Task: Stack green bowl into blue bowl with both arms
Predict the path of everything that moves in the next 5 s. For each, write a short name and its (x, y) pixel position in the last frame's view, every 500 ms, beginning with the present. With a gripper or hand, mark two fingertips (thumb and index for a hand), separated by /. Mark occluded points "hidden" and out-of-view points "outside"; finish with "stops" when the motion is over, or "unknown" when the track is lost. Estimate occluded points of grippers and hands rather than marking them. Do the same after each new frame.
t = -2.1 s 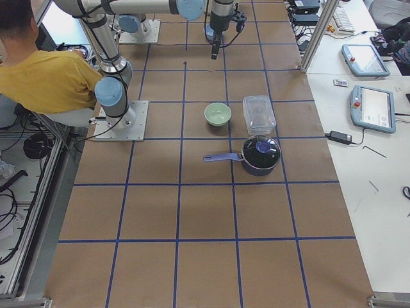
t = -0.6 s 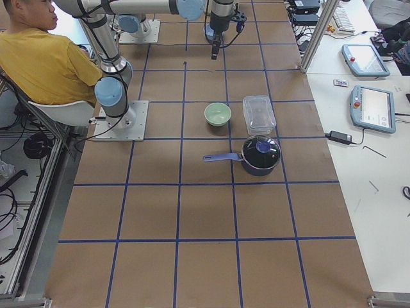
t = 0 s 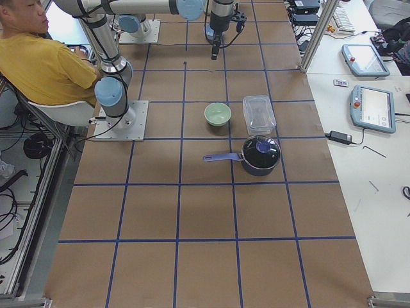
blue bowl: (214, 32) (214, 32) (214, 32) hidden hidden hidden (214, 32) (218, 33) (222, 34) (220, 46) (218, 58)
hand on the right: (76, 51)/(78, 47) outside outside outside outside outside outside outside (91, 64)/(97, 60) (90, 63)/(95, 58) (89, 62)/(94, 56)
robot's left gripper: outside outside outside outside outside/(221, 7) (217, 13)/(217, 21) (215, 22)/(215, 27) (215, 26)/(215, 27) (221, 31)/(222, 32) (216, 47)/(217, 47) (213, 55)/(213, 55)
robot's right gripper: (216, 47)/(214, 59) (216, 47)/(214, 59) (216, 47)/(214, 60) (218, 52)/(216, 64) (218, 66)/(217, 78) (214, 85)/(216, 97) (210, 94)/(216, 105) (207, 101)/(213, 112) (205, 106)/(210, 117) (207, 110)/(209, 114) (208, 110)/(208, 111)

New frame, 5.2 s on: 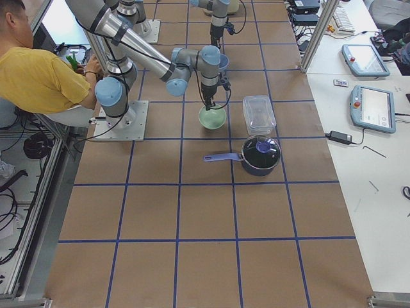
green bowl: (212, 117) (216, 106) (218, 94) (215, 82) (213, 70) (212, 60) (215, 58) (216, 59) stops
hand on the right: (88, 61)/(94, 55) (90, 62)/(95, 57) (88, 61)/(93, 55) (80, 55)/(86, 47) (72, 50)/(78, 39) (65, 45)/(72, 33) outside outside outside outside outside
robot's left gripper: (213, 55)/(213, 56) (218, 44)/(221, 49) (224, 14)/(226, 21) outside outside stops
robot's right gripper: (209, 107)/(209, 108) (214, 97)/(214, 98) (215, 86)/(216, 86) (217, 69)/(217, 70) (219, 57)/(219, 57) (217, 55)/(217, 56) (222, 53)/(221, 53) (220, 54)/(219, 54) (224, 50)/(218, 55) (232, 46)/(229, 55) (235, 51)/(233, 62)

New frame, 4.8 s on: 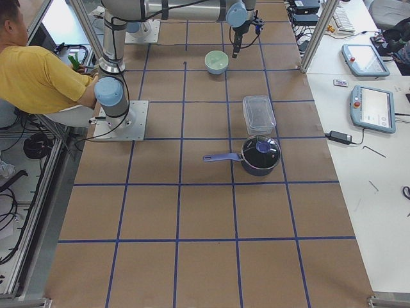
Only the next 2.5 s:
robot's right gripper: (235, 48)/(234, 58) (231, 53)/(227, 65) (224, 50)/(222, 62) (219, 49)/(218, 62) stops

